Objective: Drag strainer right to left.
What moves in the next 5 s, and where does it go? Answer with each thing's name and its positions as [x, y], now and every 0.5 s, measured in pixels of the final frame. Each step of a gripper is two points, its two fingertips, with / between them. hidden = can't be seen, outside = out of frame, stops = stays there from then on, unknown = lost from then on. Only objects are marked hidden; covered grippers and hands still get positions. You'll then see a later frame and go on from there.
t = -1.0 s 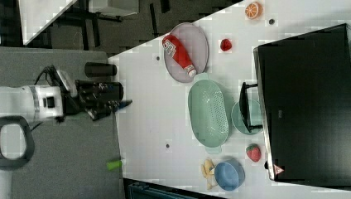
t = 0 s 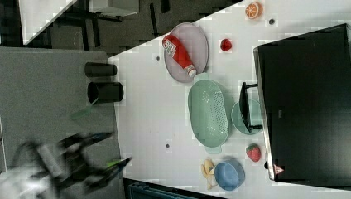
green oval strainer: [208, 113] [208, 113] [208, 113] [208, 113] [206, 113] [201, 113] [190, 117] [182, 119] [175, 120] [165, 121] [154, 122]
black two-finger gripper: [114, 133]/[132, 158] [158, 116]/[171, 141] [195, 104]/[203, 128] [207, 108]/[213, 129] [209, 109]/[214, 129] [201, 107]/[205, 128] [187, 110]/[191, 130] [180, 111]/[183, 131] [174, 112]/[177, 131] [166, 113]/[167, 131] [154, 113]/[155, 131]

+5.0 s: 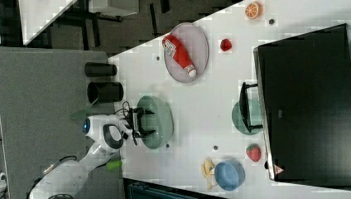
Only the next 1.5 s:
green oval strainer: [155, 122] [151, 124] stops
black two-finger gripper: [155, 113]/[156, 131] [150, 116]/[151, 133] [141, 119]/[142, 137] [126, 124]/[127, 143]

